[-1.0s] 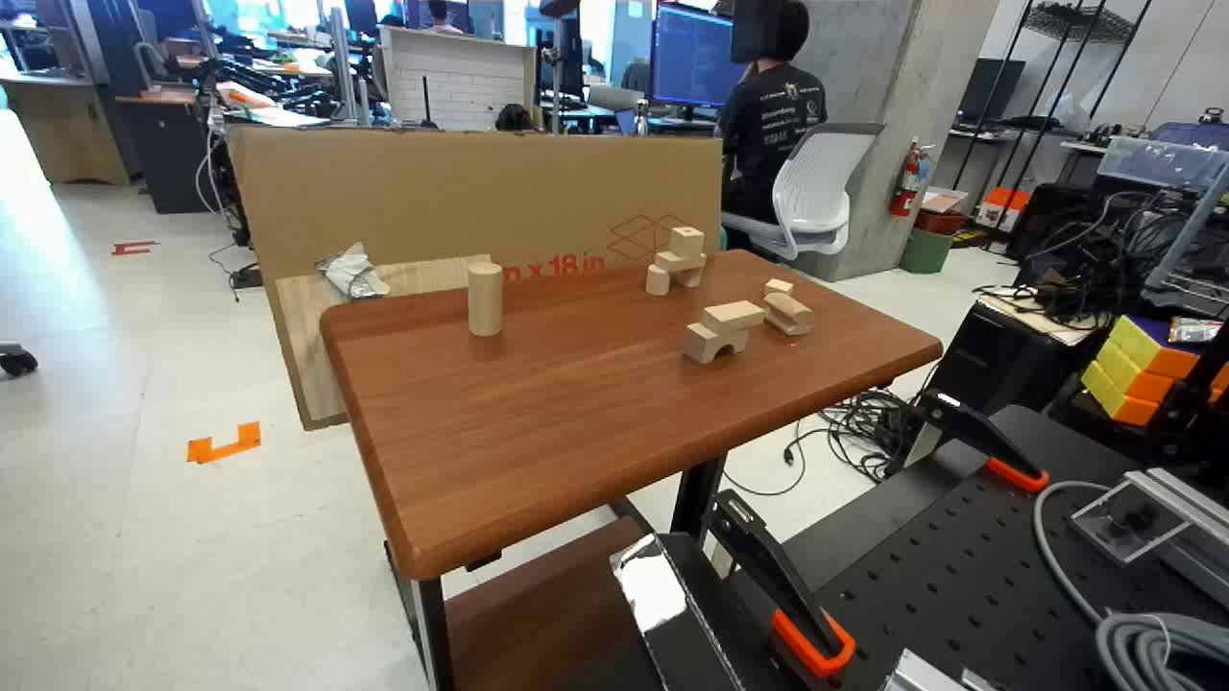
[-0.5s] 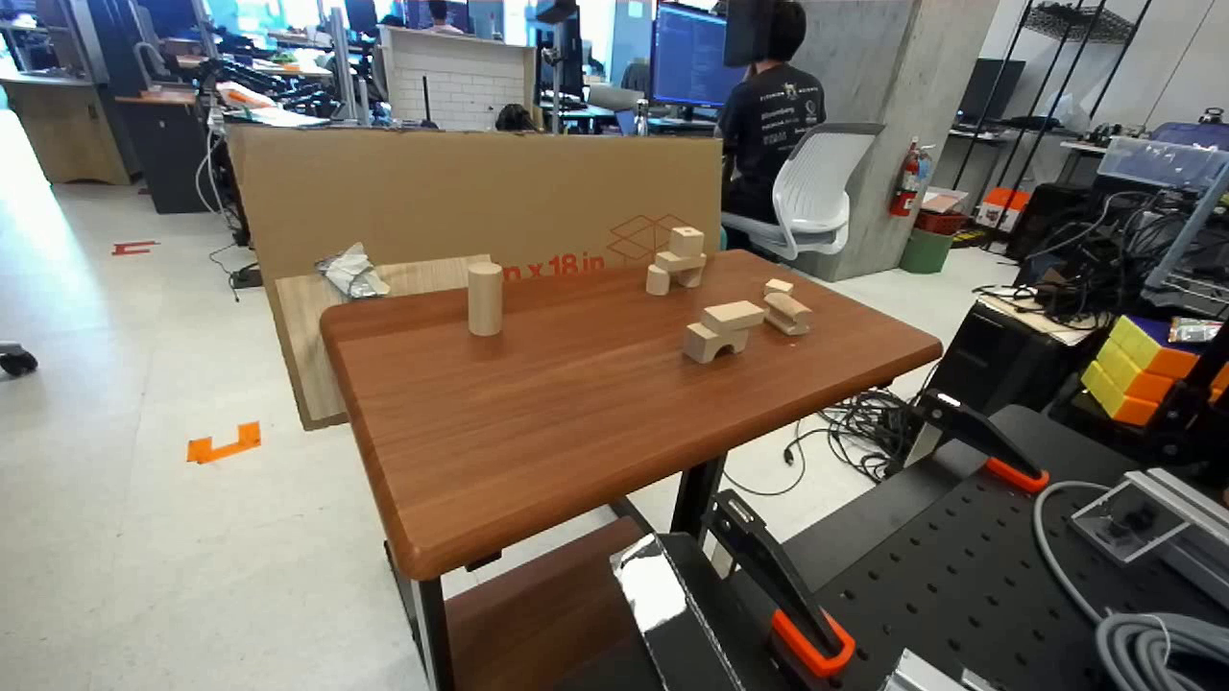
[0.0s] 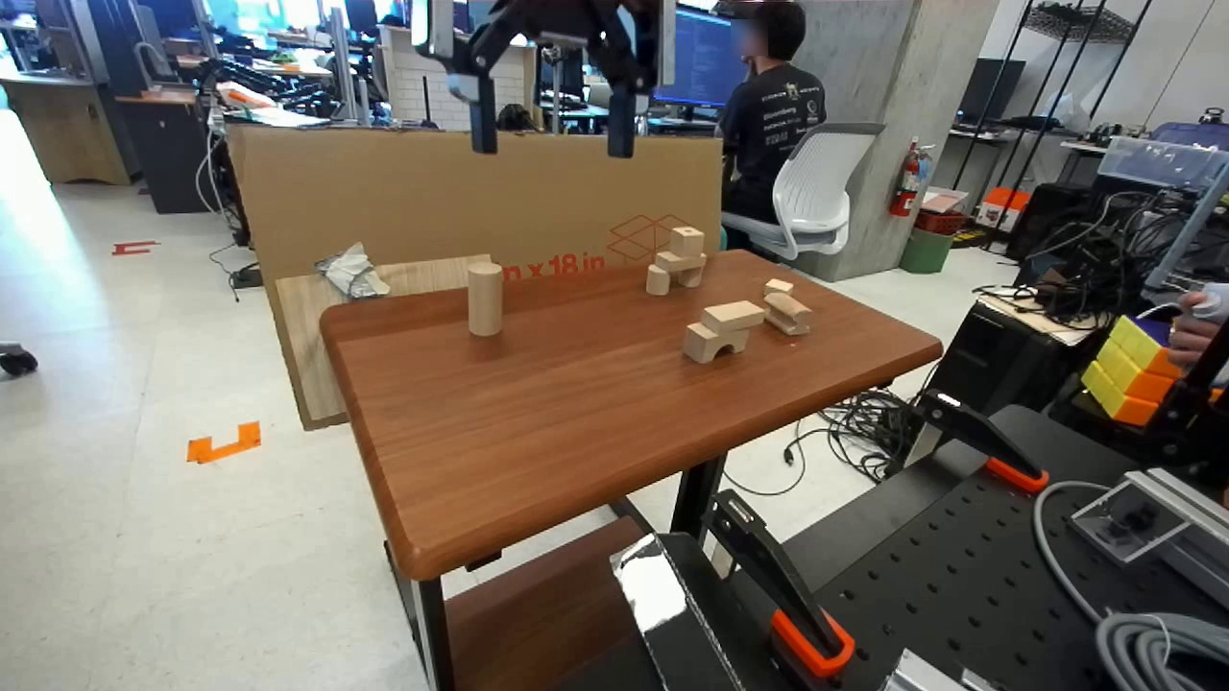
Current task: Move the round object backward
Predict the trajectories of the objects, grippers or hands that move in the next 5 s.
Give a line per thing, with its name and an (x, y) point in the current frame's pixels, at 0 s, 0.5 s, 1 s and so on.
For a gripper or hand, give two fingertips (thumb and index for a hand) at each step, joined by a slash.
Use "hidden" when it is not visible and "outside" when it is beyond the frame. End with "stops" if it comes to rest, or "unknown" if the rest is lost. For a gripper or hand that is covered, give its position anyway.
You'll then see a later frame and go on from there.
wooden cylinder: (486, 299) (486, 299) (486, 299) (486, 299) (486, 299) (482, 283) (478, 265) (550, 270) (602, 325) (617, 337) (618, 338)
human hand: (1181, 299)/(1173, 324) (1135, 328)/(1132, 351) (1116, 355)/(1118, 377) (1101, 384)/(1103, 407) (1114, 364)/(1114, 384) outside outside outside outside outside outside
gripper: (617, 153)/(492, 150) (551, 190)/(444, 194) (525, 226)/(426, 234) (522, 257)/(430, 270) (522, 286)/(447, 301) (487, 275)/(453, 281) (495, 242)/(460, 246) (564, 233)/(529, 238) (619, 304)/(587, 311) (644, 316)/(599, 327) (668, 238)/(588, 251)

